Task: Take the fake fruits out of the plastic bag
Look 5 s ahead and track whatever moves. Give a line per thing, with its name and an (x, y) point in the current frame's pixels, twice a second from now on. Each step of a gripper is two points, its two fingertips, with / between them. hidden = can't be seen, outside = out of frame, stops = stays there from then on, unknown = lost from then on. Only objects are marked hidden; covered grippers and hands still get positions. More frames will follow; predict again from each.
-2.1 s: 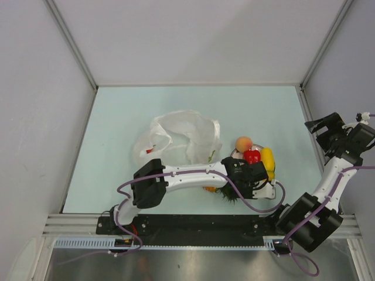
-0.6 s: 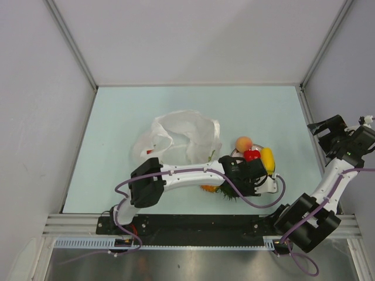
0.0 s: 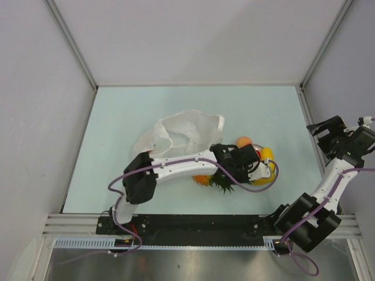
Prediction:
toy pineapple: (211, 178) (213, 172) (230, 166) (244, 159) (245, 163) (244, 164) (243, 164) (242, 162) stops
robot's left gripper: (235, 182)/(235, 182) (232, 165)/(232, 165) (244, 156)/(244, 156) (258, 150)/(258, 150) (261, 154)/(261, 154) (260, 155)/(260, 155) (259, 149)/(261, 157) (255, 144)/(260, 161) (198, 106)/(211, 125) (158, 140)/(167, 163) (162, 151)/(162, 151)
robot's right gripper: (309, 126)/(319, 142) (306, 129)/(317, 144) (307, 133)/(318, 148) (315, 137)/(325, 153) (315, 138)/(325, 155) (317, 139)/(326, 156) (317, 139)/(326, 156) (316, 137)/(325, 155) (271, 107)/(288, 109) (208, 110)/(221, 97) (182, 132)/(192, 119)

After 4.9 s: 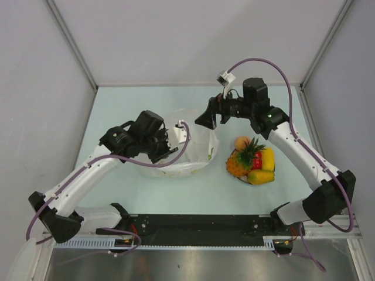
white plastic bag: (179, 144) (174, 147) (168, 158) (156, 150) (157, 150) (158, 150) (157, 150) (157, 151) (157, 148) (157, 144) (156, 145)
round green fruit: hidden (151, 162) (150, 166) (139, 164) (139, 166) (138, 168) (138, 169) (143, 160) (167, 134) (232, 115) (266, 157)
small red fruit: hidden (149, 149) (151, 152) (144, 153) (143, 154) (144, 155) hidden hidden (139, 151) stops
robot's left gripper: (165, 150)/(167, 157) (138, 155)/(138, 155) (124, 176)/(124, 176) (118, 177)/(118, 177) (120, 175)/(120, 175) (116, 174)/(116, 174) (119, 174)/(119, 174) (120, 173)/(120, 173) (128, 164)/(128, 164) (138, 149)/(138, 149) (139, 147)/(139, 147)
robot's right gripper: (195, 122)/(206, 111) (164, 163)/(171, 149) (171, 178)/(179, 163) (151, 158)/(162, 147) (154, 150)/(162, 139) (142, 168)/(153, 156) (132, 169)/(143, 159) (133, 169)/(140, 162) (156, 140)/(161, 130) (246, 114)/(258, 106) (265, 163)/(275, 154)

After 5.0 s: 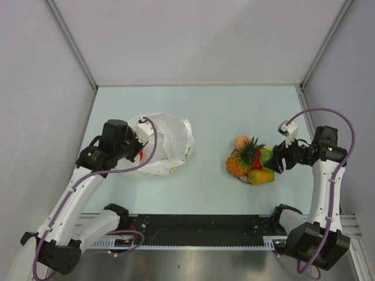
toy peach: (243, 143) (241, 141) (235, 121) (231, 103) (235, 88) (220, 88) (213, 84) (207, 81) (205, 81) stops
round green fruit: (268, 158) (263, 164) (263, 163) (264, 163) (265, 160) stops
robot's left gripper: (139, 147)/(139, 147) (136, 146)/(136, 146) (136, 147)/(136, 147) (137, 148)/(137, 149) (132, 104)/(150, 121) (177, 81)/(192, 99) (204, 75)/(220, 84) (194, 80)/(209, 86) (200, 80)/(212, 89) (195, 83)/(204, 91) (172, 76)/(189, 85)
robot's right gripper: (265, 163)/(275, 154) (260, 170)/(267, 159) (260, 169)/(267, 159) (260, 172)/(271, 157) (265, 143)/(282, 129) (253, 111)/(271, 106) (249, 104)/(266, 104) (250, 107)/(268, 108) (257, 106)/(273, 109) (256, 106)/(273, 110) (224, 86)/(242, 87)

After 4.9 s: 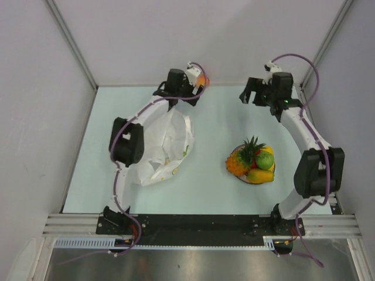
toy pineapple: (242, 159) (243, 158) (243, 157) (244, 156) (245, 154) stops
red bell pepper: (254, 159) hidden hidden (256, 148) (257, 148) (259, 147) stops
robot's left gripper: (184, 88)/(198, 97) (139, 79)/(161, 93) (142, 108)/(161, 121) (143, 108)/(162, 122) (142, 110)/(161, 124) (143, 112)/(162, 125) (146, 113)/(164, 126) (145, 109)/(164, 122) (145, 109)/(163, 121) (144, 110)/(163, 122) (143, 111)/(162, 124)
robot's right gripper: (240, 97)/(258, 98) (201, 83)/(217, 84) (198, 85)/(213, 86) (191, 86)/(207, 87) (196, 79)/(212, 79) (201, 79)/(216, 80) (198, 80)/(211, 82) (201, 80)/(207, 81) (204, 79)/(204, 79) (201, 81)/(201, 81) (197, 77)/(211, 78)

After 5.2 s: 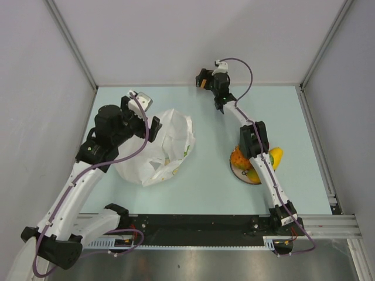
toy peach: (203, 81) (202, 81) (198, 81) (199, 81) (200, 81) (202, 81) hidden (196, 80) stops
robot's left gripper: (142, 111)/(161, 124) (136, 114)/(155, 128) (129, 116)/(150, 130) (130, 116)/(150, 129) (129, 112)/(150, 125) (128, 114)/(148, 127) (126, 114)/(147, 127) (127, 115)/(147, 127) (129, 115)/(149, 128) (132, 117)/(151, 130) (133, 123)/(150, 136)
robot's right gripper: (197, 78)/(212, 79) (199, 83)/(210, 84) (201, 79)/(203, 79) (198, 83)/(198, 83) (190, 80)/(205, 79) (197, 82)/(212, 76) (195, 87)/(207, 77) (195, 91)/(200, 84) (193, 94)/(193, 94) (189, 99)/(196, 87) (184, 94)/(190, 81)

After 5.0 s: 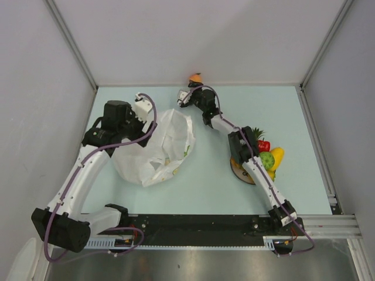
round green fruit: (266, 160) (267, 160) (266, 160) (264, 160) (265, 159) (266, 160) (264, 166) (264, 171) stops
red bell pepper: (262, 146) (266, 147) (266, 147) (266, 147) (265, 146) (264, 146) (270, 154) (268, 156) stops
yellow mango: (276, 159) (278, 160) (278, 160) (276, 161) (279, 158) (284, 150) (285, 149) hidden (286, 149) stops
orange-green papaya: (261, 175) (262, 175) (262, 175) (261, 175) (260, 174) (257, 174) (252, 176) stops
robot's left gripper: (133, 123)/(150, 136) (132, 121)/(150, 134) (134, 119)/(151, 131) (135, 117)/(152, 130) (136, 119)/(153, 131) (141, 116)/(158, 128) (159, 55)/(177, 62) (180, 87)/(195, 88) (184, 81)/(198, 79) (189, 93)/(198, 84) (191, 89)/(194, 84)
robot's right gripper: (184, 94)/(190, 81) (191, 91)/(195, 78) (192, 90)/(193, 86) (195, 92)/(195, 92) (187, 91)/(195, 78) (182, 87)/(185, 80) (192, 102)/(199, 91) (205, 77)/(217, 68) (219, 76)/(233, 68) (224, 80)/(238, 72) (224, 85)/(237, 76)

